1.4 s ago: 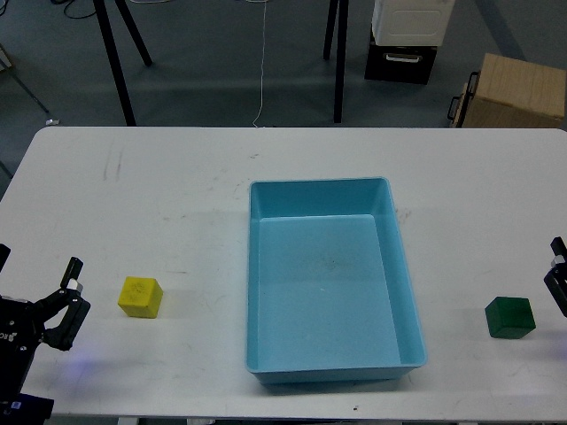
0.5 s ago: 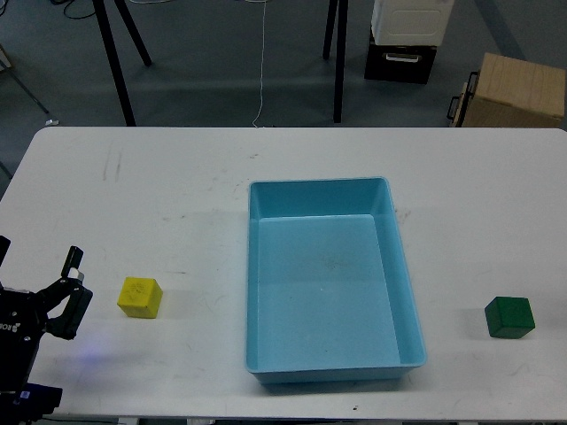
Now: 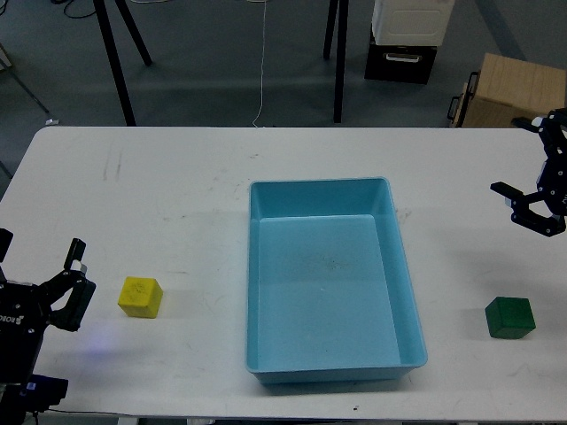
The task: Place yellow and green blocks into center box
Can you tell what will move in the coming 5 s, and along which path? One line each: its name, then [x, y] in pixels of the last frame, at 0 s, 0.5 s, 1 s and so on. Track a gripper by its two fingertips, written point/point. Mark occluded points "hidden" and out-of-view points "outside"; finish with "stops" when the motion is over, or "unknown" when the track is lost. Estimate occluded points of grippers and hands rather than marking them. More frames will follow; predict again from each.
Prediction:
green block: [510, 318] [510, 318] [510, 318] [510, 318] [441, 290] [370, 261] [315, 252] [310, 263] [307, 269] stops
robot's left gripper: [14, 232]/[82, 244] [18, 227]/[86, 239] [19, 226]/[87, 239] [22, 230]/[89, 242] [36, 234]/[100, 246] [38, 235]/[102, 247] [37, 229]/[102, 242] [41, 229]/[104, 241] [50, 230]/[113, 244] [47, 212]/[111, 227] [51, 195]/[116, 212]
robot's right gripper: [531, 116]/[503, 175] [475, 177]/[514, 205] [511, 249]/[562, 261] [483, 311]/[532, 319] [500, 309]/[502, 309] [424, 221]/[424, 221] [310, 238]/[310, 238] [291, 249]/[332, 253] [299, 211]/[340, 225] [380, 51]/[392, 104] outside

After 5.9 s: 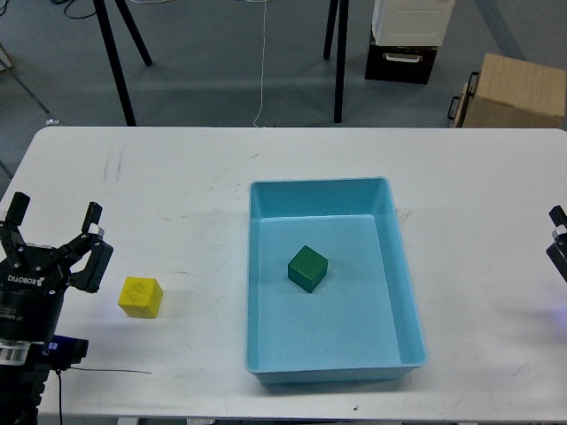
yellow block: [140, 297] [140, 297] [140, 297] [140, 297] [140, 297] [140, 297] [140, 297] [143, 297] [163, 261] [222, 207] [292, 224]
robot's left gripper: [27, 194]/[96, 205] outside outside [40, 5]/[63, 76] [180, 179]/[142, 199] [168, 273]/[124, 269] [153, 286]/[109, 277] [157, 291]/[125, 285] [145, 286]/[145, 286] [232, 186]/[232, 186] [319, 231]/[318, 230]

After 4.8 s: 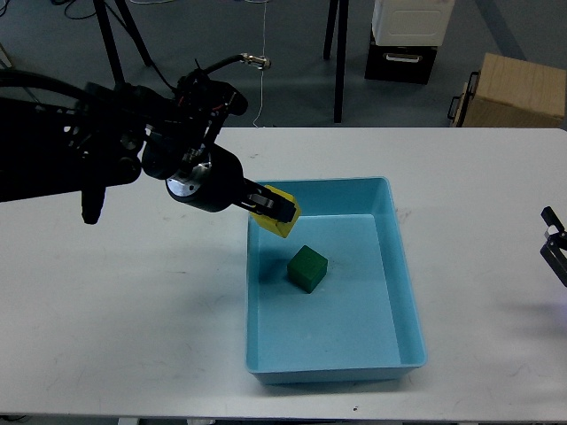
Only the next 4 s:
yellow block: [276, 211] [320, 246] [322, 263] [357, 310] stops
robot's left gripper: [297, 219]/[297, 219] [327, 245]/[313, 237] [340, 254]/[301, 233] [351, 187]/[304, 174] outside outside outside/[34, 106] outside/[61, 257] [1, 255]/[74, 262]
robot's right gripper: outside/[551, 208] outside/[555, 210] outside/[553, 211] outside/[553, 210] outside/[554, 203] outside/[548, 200] outside/[540, 205] outside/[543, 246] outside/[532, 252]

